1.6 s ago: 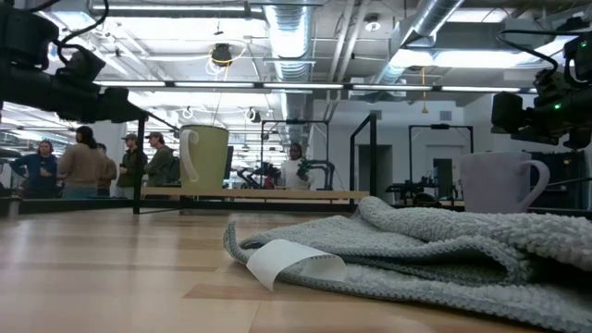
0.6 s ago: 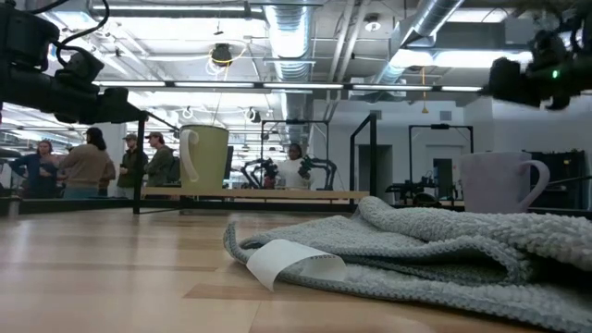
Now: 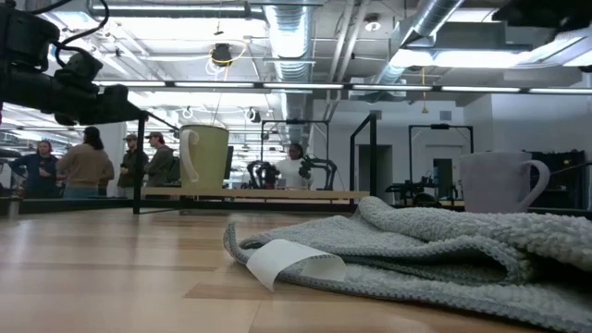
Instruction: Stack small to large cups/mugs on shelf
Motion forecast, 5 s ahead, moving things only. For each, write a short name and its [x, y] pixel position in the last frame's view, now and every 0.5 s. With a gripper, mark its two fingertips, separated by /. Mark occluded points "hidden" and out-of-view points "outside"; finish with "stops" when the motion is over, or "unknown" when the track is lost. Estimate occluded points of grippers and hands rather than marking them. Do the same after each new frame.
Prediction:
robot's right gripper: [492, 19]/[508, 23] [493, 51]/[503, 60] [454, 6]/[452, 31] [448, 22]/[444, 46] [579, 29]/[571, 60] outside outside outside outside outside outside

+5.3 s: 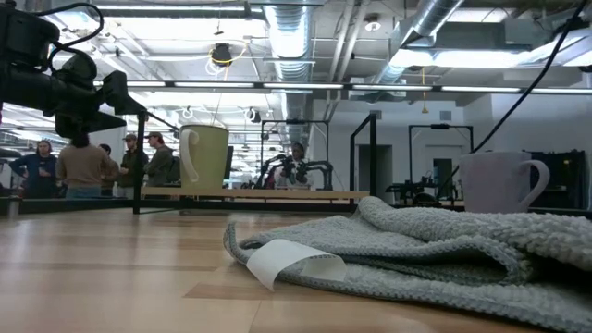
light green mug with white handle: hidden hidden hidden hidden hidden hidden [581, 85] [471, 87] [335, 89] [282, 101] [271, 107]
robot's right gripper: outside outside outside outside outside outside outside [489, 54]/[495, 56] [341, 75]/[347, 76] [291, 93]/[296, 94] [286, 96]/[291, 97]

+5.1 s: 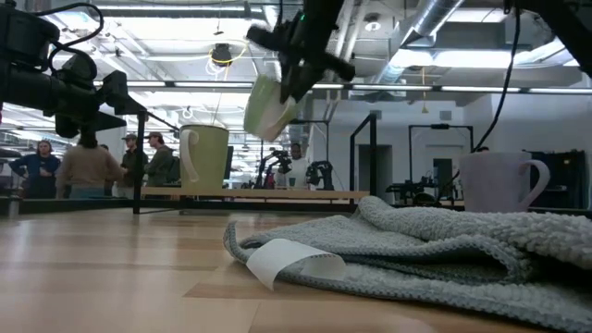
light green mug with white handle: [270, 108] [269, 125] [269, 143] [269, 156] [266, 155] [265, 154] [265, 155] [265, 157] [265, 159] [265, 159] [269, 157]
robot's right gripper: [283, 103]/[288, 105] [274, 139]/[279, 139] [276, 146]/[282, 147] [278, 146]/[283, 147] [275, 145]/[281, 146] [273, 144]/[278, 145] [273, 144]/[278, 145] [276, 144]/[282, 145] [274, 156]/[279, 156] [274, 154]/[280, 154] [279, 149]/[285, 149]

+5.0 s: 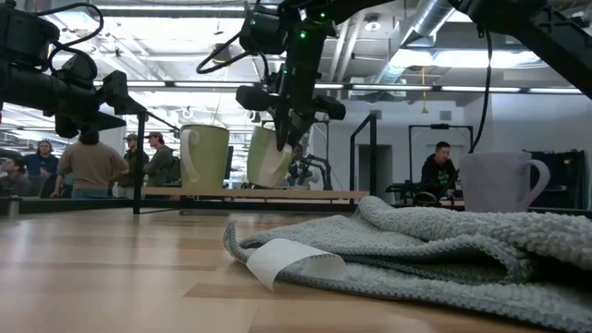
light green mug with white handle: [269, 157] [270, 159] [270, 159] [268, 159] [268, 159] [268, 159] [263, 160] [256, 161] stops
robot's right gripper: [279, 149]/[285, 149] [280, 150]/[285, 151] [279, 150]/[286, 151] [277, 151]/[284, 151] [278, 151]/[284, 152] [278, 151]/[284, 152] [274, 152]/[285, 153] [272, 151]/[289, 152] [259, 146]/[274, 148] [252, 144]/[267, 147] [243, 140]/[258, 144]

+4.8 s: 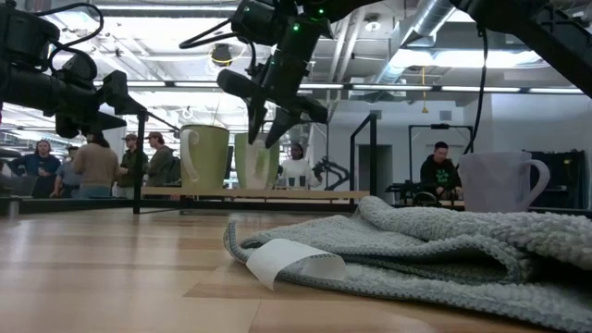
robot's right gripper: [250, 142]/[264, 146] [242, 139]/[257, 144] [238, 136]/[252, 141] [251, 118]/[266, 123] [306, 44]/[320, 49] outside/[377, 5] outside [374, 28]/[379, 27] [382, 27]/[387, 27] [443, 86]/[446, 87] [471, 111]/[469, 112]

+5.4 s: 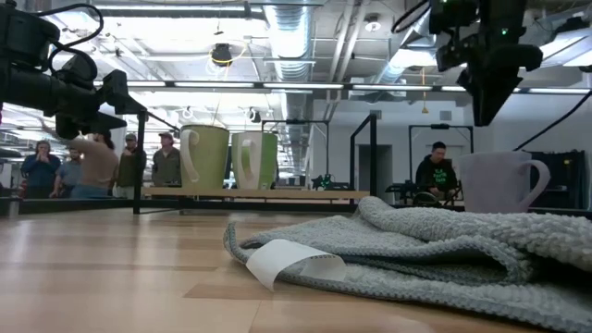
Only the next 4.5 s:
robot's right gripper: [480, 128]/[475, 128] [487, 149]/[479, 149] [478, 157]/[470, 157] [475, 157]/[468, 157] [478, 177]/[470, 176] [476, 178]/[469, 177] [477, 178]/[469, 177] [477, 179]/[470, 177] stops

